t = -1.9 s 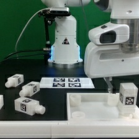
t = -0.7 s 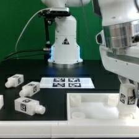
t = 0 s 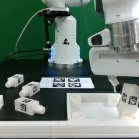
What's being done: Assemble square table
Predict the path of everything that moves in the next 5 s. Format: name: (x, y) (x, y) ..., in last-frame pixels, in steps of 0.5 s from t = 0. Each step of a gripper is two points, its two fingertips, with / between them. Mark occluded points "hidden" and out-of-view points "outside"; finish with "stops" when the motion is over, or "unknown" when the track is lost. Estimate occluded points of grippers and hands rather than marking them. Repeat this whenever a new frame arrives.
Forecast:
white table leg: (129, 100) (129, 100) (126, 100) (126, 100) (125, 101) (126, 101) (127, 101) stops
gripper: (122, 92)/outside (114, 94)/outside (119, 94)/(138, 92) (120, 93)/(132, 95) (120, 93)/(129, 96) (113, 93)/outside (115, 95)/outside (122, 94)/(135, 94) (123, 93)/(135, 96) (125, 93)/(133, 97) (118, 93)/outside

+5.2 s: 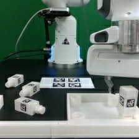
gripper: (116, 93)/outside (121, 95)/outside (124, 94)/(137, 96) (130, 95)/(136, 99) (122, 94)/outside (116, 96)/outside (119, 99)/(137, 99) (121, 97)/(131, 101) (123, 97)/(127, 101) (119, 94)/outside (117, 96)/outside

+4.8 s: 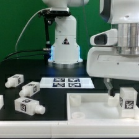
white table leg: (127, 103) (127, 104) (127, 104) (127, 104) (127, 104) (127, 104) (127, 104) (127, 104) (127, 104) (126, 104) (125, 104)
gripper: (116, 95)/outside (119, 97)/outside (123, 96)/(134, 99) (128, 96)/(131, 100) (120, 94)/outside (116, 95)/outside (120, 97)/(138, 98) (122, 96)/(133, 98) (127, 95)/(130, 99) (128, 96)/(127, 100) (128, 90)/(126, 97)

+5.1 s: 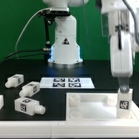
white table leg: (29, 106) (29, 106) (29, 106) (29, 106) (29, 106) (29, 106) (29, 106) (29, 106) (31, 100) (35, 94) (40, 89)
gripper: (126, 83)/(126, 89) (126, 81)/(125, 88) (97, 79)/(100, 82) (86, 80)/(83, 84) (60, 89)/(52, 92) (43, 97)/(32, 100) (37, 105)/(27, 108) (36, 107)/(30, 109) (36, 104)/(32, 105) (38, 92)/(38, 93) (45, 87)/(50, 87)

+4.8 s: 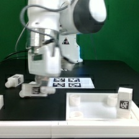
white table leg: (37, 90) (44, 87) (51, 82) (60, 80) (61, 81) (63, 83) (67, 85) (69, 87) stops
gripper: (37, 92)/(39, 93) (48, 85)/(56, 86) (52, 80)/(61, 81) (57, 80)/(66, 81) (60, 81)/(68, 81) (68, 83)/(75, 83) (69, 82)/(78, 83) (58, 81)/(76, 82) (58, 81)/(76, 83) (61, 83)/(78, 84) (60, 85)/(77, 87)

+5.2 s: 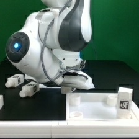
white table leg: (69, 87) (68, 87) (72, 74) (76, 65) (75, 67) (70, 71) (73, 79) (79, 87) (78, 93) (78, 97) (78, 99)
gripper: (61, 86)/(78, 88) (65, 87)/(72, 87) (68, 72)/(77, 71) (68, 68)/(78, 67) (69, 64)/(79, 63) (62, 67)/(74, 67) (64, 74)/(77, 74) (73, 81)/(85, 81) (68, 89)/(81, 90) (73, 93)/(85, 93) (73, 96)/(85, 97)

